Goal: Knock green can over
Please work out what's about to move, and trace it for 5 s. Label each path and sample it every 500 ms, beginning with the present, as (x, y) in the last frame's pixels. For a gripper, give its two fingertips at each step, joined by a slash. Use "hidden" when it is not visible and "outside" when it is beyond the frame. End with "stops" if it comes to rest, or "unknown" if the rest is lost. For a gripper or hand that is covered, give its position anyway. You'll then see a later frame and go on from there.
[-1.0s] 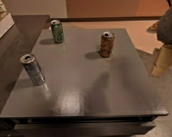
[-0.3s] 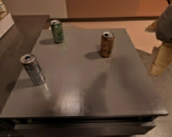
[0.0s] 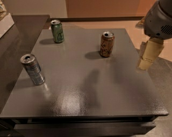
green can: (58, 32) (58, 32) (58, 32) (58, 32) (58, 32) (58, 32) (58, 32) (58, 32) (58, 32) (60, 31) (62, 29)
robot gripper: (140, 71)/(137, 26) (116, 61)/(118, 22) (94, 52)/(102, 20) (78, 46)/(87, 19) (64, 43)/(74, 19) (58, 42)/(67, 21) (53, 39)/(63, 21) (52, 37)/(60, 22) (50, 36)/(58, 23) (54, 33)/(59, 25) (57, 32)/(62, 25)

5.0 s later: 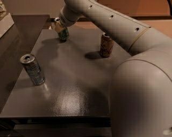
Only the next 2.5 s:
green can: (62, 29) (65, 28) (68, 29) (77, 35) (82, 40) (84, 43)
robot gripper: (57, 32)/(62, 25) (60, 32)/(64, 25) (65, 34)/(68, 26) (75, 40)/(77, 31) (81, 46)/(82, 36) (84, 49)/(84, 39)

